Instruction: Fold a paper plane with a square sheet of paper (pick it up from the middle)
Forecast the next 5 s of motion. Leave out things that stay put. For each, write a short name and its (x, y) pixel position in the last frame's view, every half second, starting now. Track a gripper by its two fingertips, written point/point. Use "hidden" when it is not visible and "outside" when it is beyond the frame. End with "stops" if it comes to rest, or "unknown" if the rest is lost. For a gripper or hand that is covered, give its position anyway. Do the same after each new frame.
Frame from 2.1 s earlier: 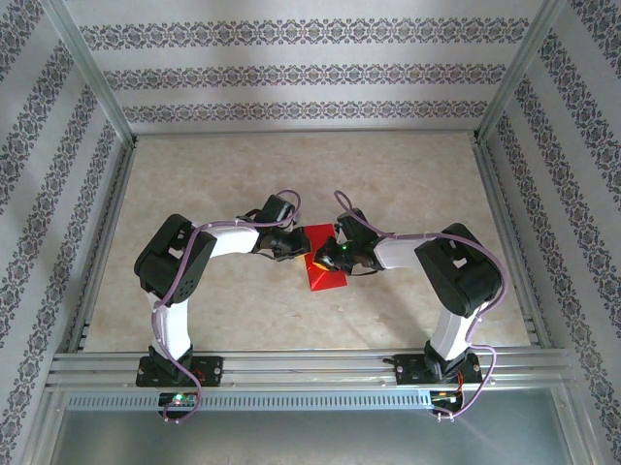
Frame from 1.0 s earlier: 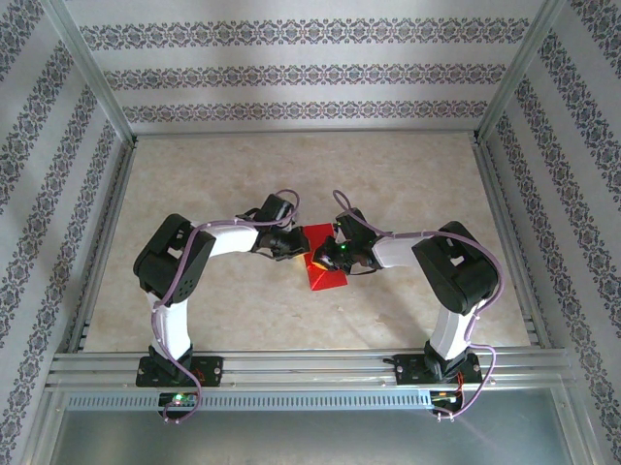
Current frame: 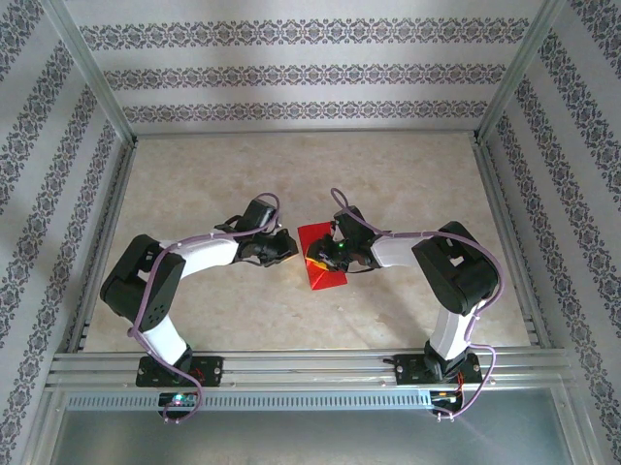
robot's left gripper: (295, 254)/(297, 253) (305, 262)/(306, 261) (309, 257)/(310, 257) (309, 258)/(309, 258) (306, 260)/(306, 260) (306, 259)/(306, 259) (306, 259)/(306, 259) (309, 252)/(311, 251) (315, 274)/(315, 273) (311, 278)/(311, 278) (310, 279)/(310, 279)
robot's right gripper: (308, 257)/(315, 262) (314, 262)/(314, 262) (314, 262)/(314, 262) (314, 262)/(314, 262) (315, 262)/(315, 262) (319, 256)/(320, 257) (329, 264)/(329, 264) stops

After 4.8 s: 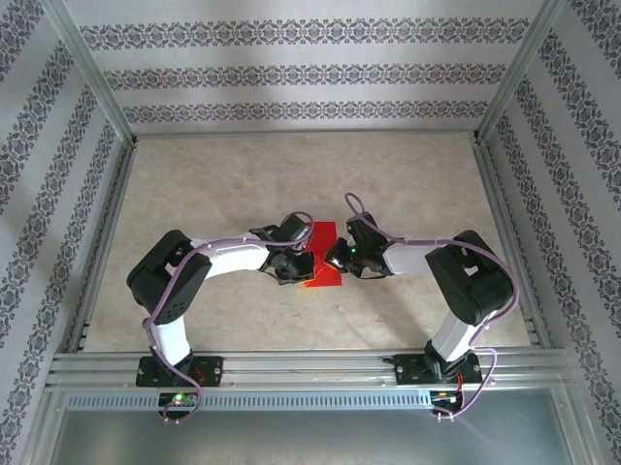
robot's left gripper: (310, 279)/(310, 279) (313, 275)/(313, 275) (314, 276)/(314, 276) (307, 283)/(307, 283) (304, 280)/(304, 280) (311, 281)/(311, 281) (294, 295)/(294, 295) (309, 278)/(309, 278) stops
robot's right gripper: (327, 262)/(327, 262) (327, 262)/(327, 262) (327, 262)/(327, 262) (326, 262)/(326, 262) (326, 262)/(326, 262) (326, 261)/(326, 261) (323, 263)/(323, 263) (323, 263)/(323, 263) (323, 262)/(323, 262) (314, 263)/(315, 263) (312, 270)/(312, 270)

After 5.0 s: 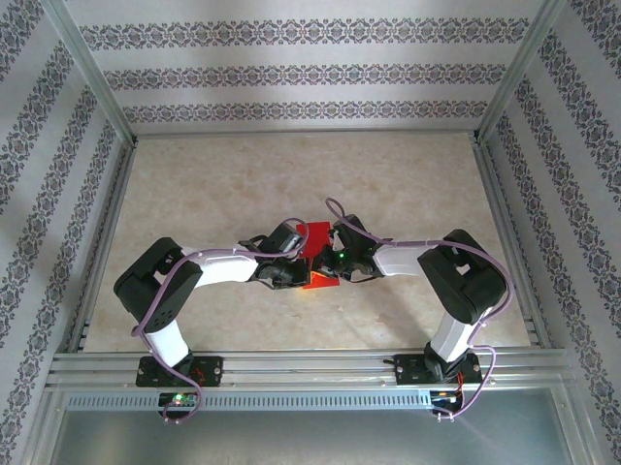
red folded paper: (316, 255) (316, 255) (317, 255) (317, 256) (317, 256) (317, 256) (316, 256) (316, 256) (316, 256) (317, 253) (322, 238)
robot's left gripper: (308, 282)/(308, 282) (307, 282)/(307, 282) (307, 282)/(307, 282) (310, 272)/(310, 272) (305, 264)/(306, 264) (303, 265)/(304, 265) (303, 266)/(303, 266) (303, 266)/(303, 265) (303, 266)/(303, 265) (303, 266)/(303, 266) (296, 257)/(300, 255)
robot's right gripper: (312, 270)/(312, 270) (320, 264)/(320, 264) (347, 240)/(347, 240) (338, 246)/(341, 248) (325, 255)/(333, 261) (323, 260)/(332, 267) (324, 258)/(331, 263) (323, 256)/(329, 261) (324, 256)/(330, 261) (317, 256)/(320, 259) (319, 254)/(320, 254)

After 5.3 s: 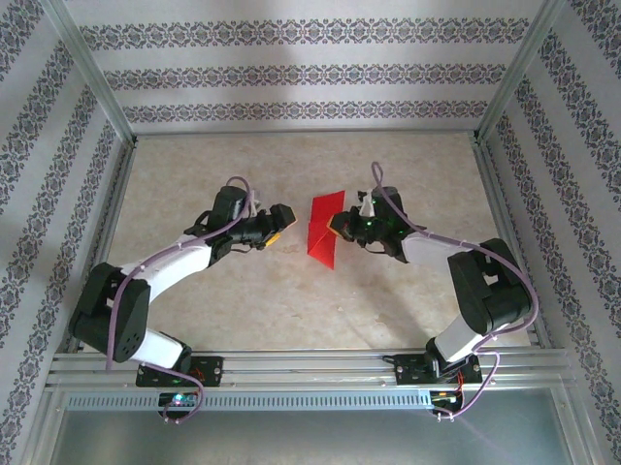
red folded paper: (325, 229) (310, 203) (308, 204) (309, 205) (300, 210) (284, 222) (269, 233) (273, 237) (273, 236) (274, 238) (301, 248)
robot's left gripper: (281, 234)/(296, 220) (299, 229)/(310, 214) (304, 222)/(309, 215) (304, 222)/(306, 219) (296, 227)/(297, 226) (253, 223)/(255, 223) (270, 243)/(274, 246) (280, 240)/(299, 242) (216, 247)/(246, 233) (210, 244)/(239, 229) (218, 244)/(245, 229)
robot's right gripper: (327, 225)/(327, 225) (318, 203)/(318, 203) (315, 204)/(315, 204) (314, 208)/(314, 208) (333, 204)/(337, 214) (368, 208)/(388, 222) (378, 214)/(401, 228) (365, 224)/(387, 237) (282, 243)/(298, 247) (264, 251)/(279, 254) (299, 264)/(313, 263)

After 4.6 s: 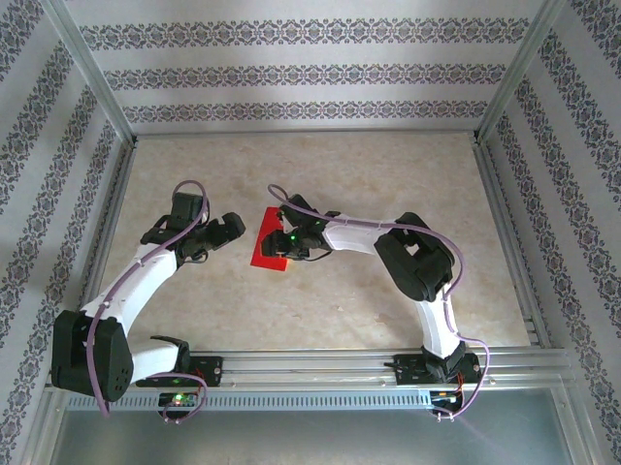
red folded paper: (275, 238) (308, 250) (308, 250) (309, 249) (310, 249) (310, 249) (310, 248) (310, 247) (310, 246) (310, 244) (310, 241)
robot's left gripper: (210, 244)/(239, 228) (221, 244)/(248, 228) (253, 256)/(277, 240) (273, 264)/(293, 249) (285, 273)/(297, 263) (290, 272)/(298, 265) (296, 269)/(303, 263) (297, 260)/(304, 255) (297, 258)/(301, 255) (299, 255)/(299, 255) (301, 248)/(301, 248)
robot's right gripper: (266, 253)/(281, 255) (305, 269)/(319, 267) (308, 248)/(324, 251) (309, 251)/(322, 255) (310, 251)/(323, 256) (310, 251)/(323, 256) (310, 251)/(323, 256) (310, 251)/(323, 256) (310, 251)/(323, 256) (315, 234)/(333, 234) (302, 268)/(318, 250)

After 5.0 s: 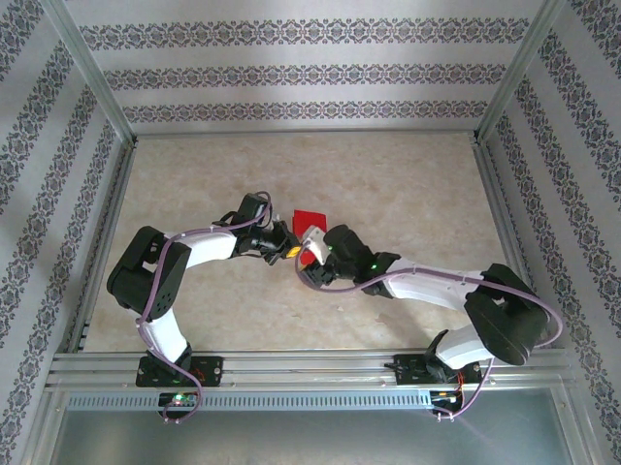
red folded paper: (310, 241) (310, 241) (307, 244) (304, 248) (301, 253) stops
robot's left gripper: (301, 248)/(301, 248) (301, 248)/(301, 248) (298, 250)/(301, 247) (280, 229)/(287, 223) (296, 243)/(299, 241) (297, 245)/(298, 244) (295, 247)/(296, 247) (295, 247)/(296, 247) (296, 247)/(296, 247) (297, 247)/(297, 247) (296, 239)/(297, 239)
robot's right gripper: (303, 268)/(318, 250) (302, 264)/(313, 250) (309, 259)/(310, 258) (299, 273)/(300, 272) (293, 275)/(294, 275) (295, 272)/(296, 271) (298, 268)/(299, 267) (301, 268)/(303, 268) stops

